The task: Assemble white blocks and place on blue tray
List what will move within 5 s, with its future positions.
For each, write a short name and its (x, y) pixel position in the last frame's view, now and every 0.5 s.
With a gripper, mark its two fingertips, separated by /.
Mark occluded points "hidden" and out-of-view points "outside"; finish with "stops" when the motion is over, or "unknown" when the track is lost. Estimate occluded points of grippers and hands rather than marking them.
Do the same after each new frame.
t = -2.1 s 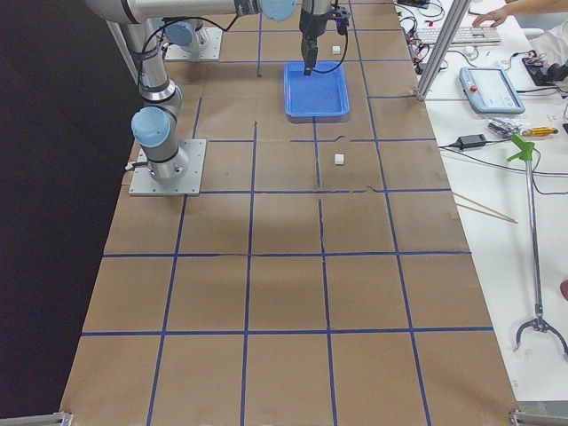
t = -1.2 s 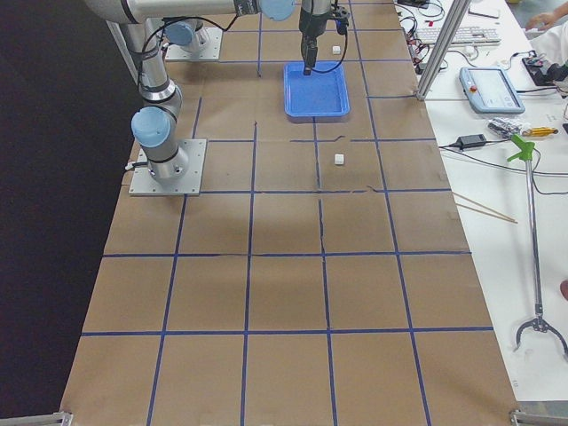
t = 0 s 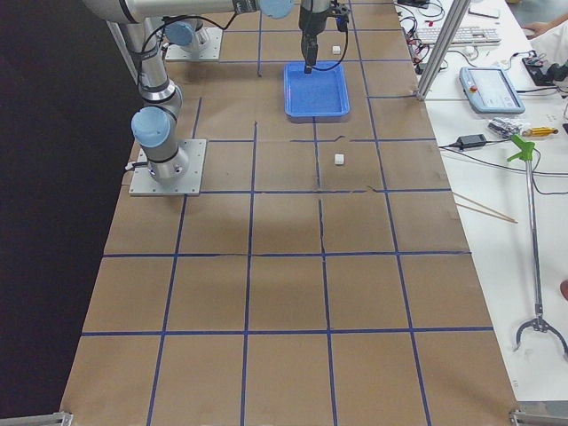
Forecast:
white block: (336, 50) (336, 50) (336, 50) (336, 50) (336, 50) hidden hidden hidden (328, 59) (317, 74) (311, 82)
robot's left gripper: outside outside outside (331, 9)/(334, 20) (340, 33)/(342, 45) (338, 43)/(341, 54) (338, 49)/(339, 54) (339, 45)/(339, 50) (332, 61)/(327, 65) (321, 78)/(314, 79) (314, 86)/(307, 86)
robot's right gripper: (305, 55)/(307, 73) (305, 55)/(308, 73) (305, 55)/(309, 73) (303, 56)/(312, 73) (301, 62)/(320, 77) (310, 78)/(336, 85) (328, 100)/(354, 101) (329, 121)/(355, 122) (330, 139)/(355, 140) (330, 154)/(354, 154) (326, 157)/(348, 157)

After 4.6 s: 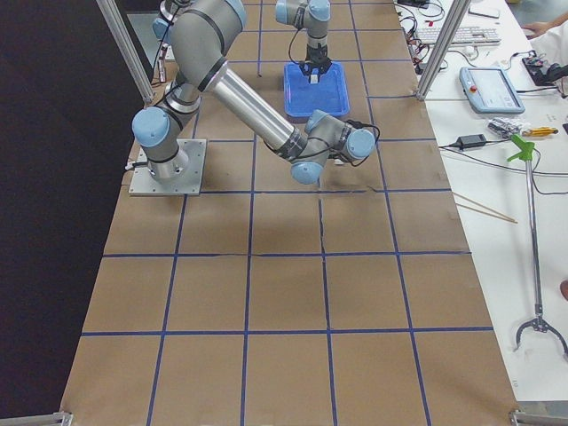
white block: (314, 78) (310, 83) (307, 87) (307, 87) hidden hidden hidden hidden hidden hidden hidden
robot's left gripper: (319, 81)/(311, 82) (313, 87)/(306, 87) (312, 90)/(304, 90) (320, 82)/(300, 82) (310, 48)/(289, 48) (296, 10)/(275, 13) outside outside stops
robot's right gripper: (329, 155)/(353, 155) (325, 157)/(347, 157) (324, 159)/(345, 159) (331, 159)/(340, 159) (340, 156)/(349, 156) (337, 131)/(347, 131) (325, 101)/(333, 100) (316, 87)/(324, 87) (309, 89)/(316, 89) (305, 92)/(312, 93) (302, 93)/(309, 93)

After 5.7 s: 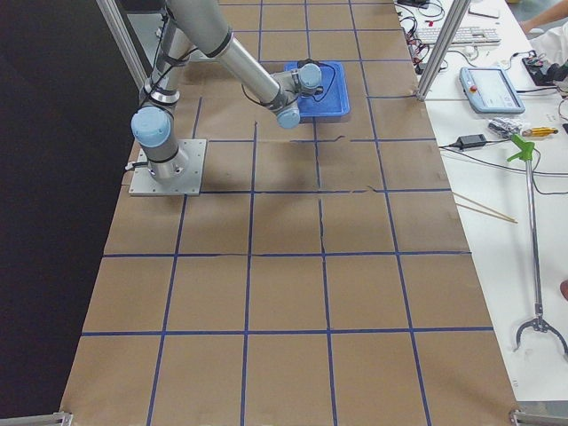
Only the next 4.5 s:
robot's right gripper: (301, 94)/(309, 94) (302, 93)/(310, 93) (302, 93)/(310, 94) (302, 93)/(310, 94) (300, 93)/(312, 94) (301, 89)/(320, 91) (309, 84)/(329, 88) (305, 84)/(322, 96) (309, 76)/(319, 93) (307, 61)/(312, 78)

